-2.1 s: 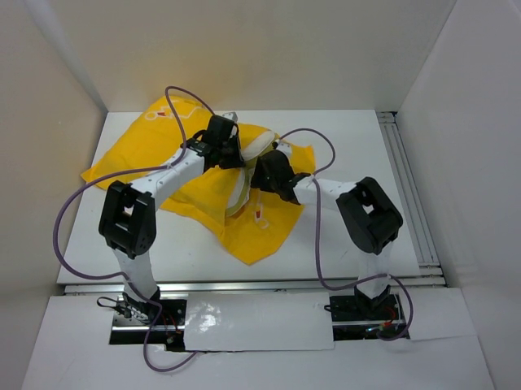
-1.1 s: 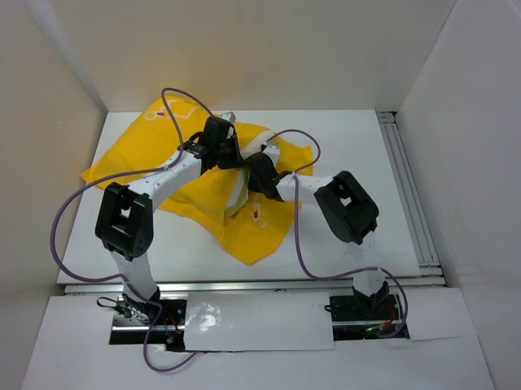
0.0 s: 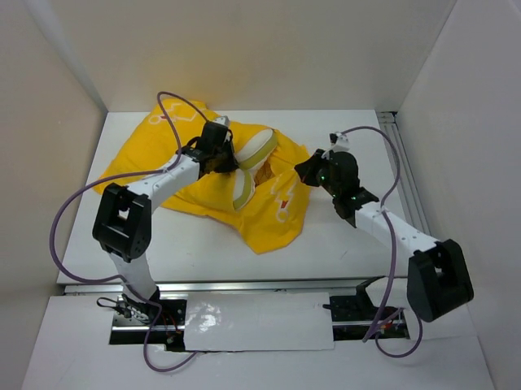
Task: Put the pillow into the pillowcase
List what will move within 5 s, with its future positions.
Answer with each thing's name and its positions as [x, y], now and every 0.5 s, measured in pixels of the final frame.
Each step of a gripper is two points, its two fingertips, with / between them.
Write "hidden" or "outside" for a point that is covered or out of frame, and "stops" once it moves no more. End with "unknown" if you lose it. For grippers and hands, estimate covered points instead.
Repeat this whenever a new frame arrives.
yellow Pikachu pillowcase: [208, 171] [208, 177] [215, 179] [210, 190] [195, 206] [180, 223] [176, 227] [176, 227] [183, 224] [199, 219] [209, 219]
white pillow with green band: [195, 162] [195, 168] [205, 172] [201, 184] [183, 202] [166, 220] [161, 224] [161, 224] [171, 223] [194, 221] [204, 222]
robot's left gripper: [235, 167]/[235, 167] [235, 173]/[235, 173] [247, 150]/[270, 156] [271, 151]/[293, 160] [256, 172]/[256, 172] [237, 200]/[237, 200] [237, 194]/[237, 194] [237, 194]/[237, 194] [235, 192]/[235, 192] [252, 189]/[252, 189] [254, 172]/[274, 181]
robot's right gripper: [297, 166]/[297, 166] [310, 165]/[310, 165] [305, 161]/[305, 161] [304, 159]/[304, 159] [314, 158]/[314, 158] [328, 133]/[328, 133] [258, 187]/[272, 182] [247, 204]/[261, 200] [272, 175]/[272, 175] [289, 153]/[289, 153] [287, 143]/[289, 143]

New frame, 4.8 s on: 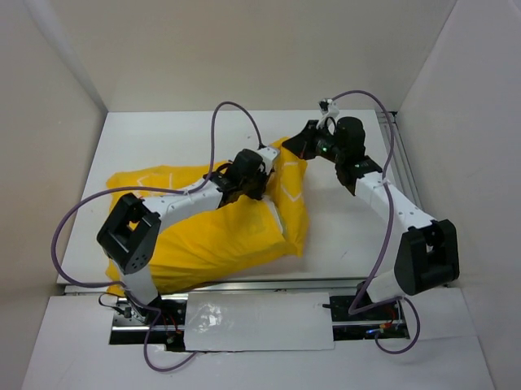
yellow Pikachu pillowcase: [202, 219] [218, 218] [218, 218] [218, 218] [222, 193] [237, 176] [246, 177] [248, 177] [249, 175] [248, 169] [250, 166]
white pillow with green band: [199, 223] [209, 221] [209, 221] [209, 221] [218, 193] [229, 173] [233, 171] [234, 171] [236, 169] [239, 165] hidden
robot's left gripper: [261, 188]/[265, 190] [240, 173]/[265, 182] [248, 213]/[271, 222] [249, 217]/[271, 225] [251, 194]/[260, 193] [257, 180]/[272, 179] [235, 174]/[261, 175] [267, 208]/[285, 216] [279, 209]/[284, 211] [284, 193]/[287, 193] [266, 191]/[285, 191]
robot's right gripper: [284, 142]/[284, 142] [299, 148]/[313, 150] [285, 193]/[301, 191] [281, 198]/[281, 198] [312, 177]/[312, 177] [298, 170]/[298, 170] [302, 166]/[324, 166] [306, 211]/[322, 213] [305, 205]/[305, 205] [309, 198]/[309, 198] [302, 188]/[318, 188]

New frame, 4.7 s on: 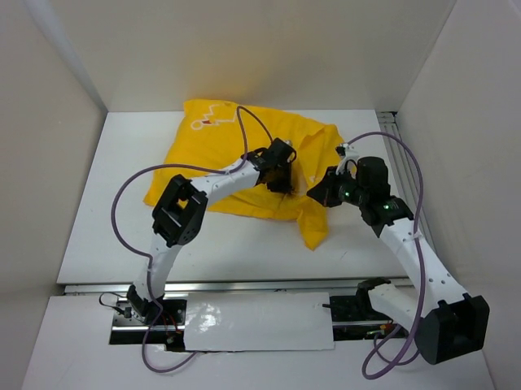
yellow Pikachu pillowcase: [247, 165] [252, 166] [257, 167] [257, 167] [257, 167] [255, 167] [253, 168] [269, 178] [278, 184] [274, 180] [262, 166]
robot's left gripper: [286, 191]/[289, 191] [235, 163]/[261, 161] [178, 182]/[202, 172] [161, 192]/[183, 179] [151, 192]/[172, 177] [155, 188]/[173, 175] [156, 189]/[171, 178] [148, 194]/[168, 178] [172, 200]/[192, 189] [185, 201]/[185, 201] [174, 201]/[174, 201]
robot's right gripper: [307, 193]/[307, 193] [308, 179]/[326, 180] [286, 180]/[302, 180] [269, 164]/[288, 164] [278, 153]/[299, 154] [273, 142]/[273, 142] [288, 142]/[288, 142] [329, 169]/[355, 174] [341, 165]/[367, 174] [331, 179]/[355, 190] [293, 136]/[313, 142]

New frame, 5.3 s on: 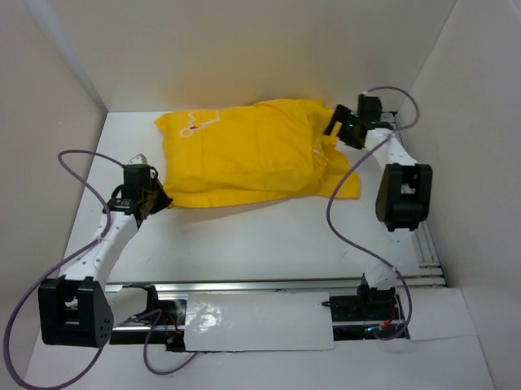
yellow Pikachu pillowcase: [254, 154] [252, 154] [252, 154] [249, 150] [256, 136] [333, 196] [361, 237] [358, 240] [309, 224] [261, 197] [258, 195]
robot's left gripper: [169, 199]/[169, 199] [171, 198]/[171, 198] [170, 194]/[170, 194] [165, 179]/[165, 179] [97, 87]/[97, 87] [43, 117]/[43, 117] [143, 151]/[168, 140] [167, 171]/[192, 163] [167, 186]/[192, 177] [153, 187]/[179, 175] [151, 192]/[178, 179]
robot's right gripper: [325, 133]/[345, 143] [357, 176]/[376, 193] [337, 184]/[356, 198] [345, 177]/[345, 177] [430, 42]/[430, 42] [485, 71]/[485, 71] [346, 129]/[372, 134] [325, 161]/[352, 166] [280, 235]/[306, 230] [203, 171]/[227, 170] [263, 133]/[287, 137]

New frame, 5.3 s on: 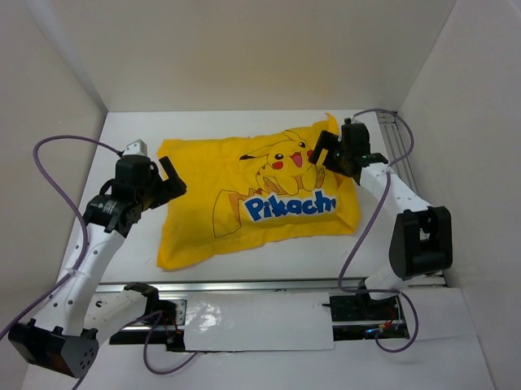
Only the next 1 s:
robot's right gripper: [310, 159]/[332, 167] [359, 171]/[382, 185] [343, 162]/[368, 172]

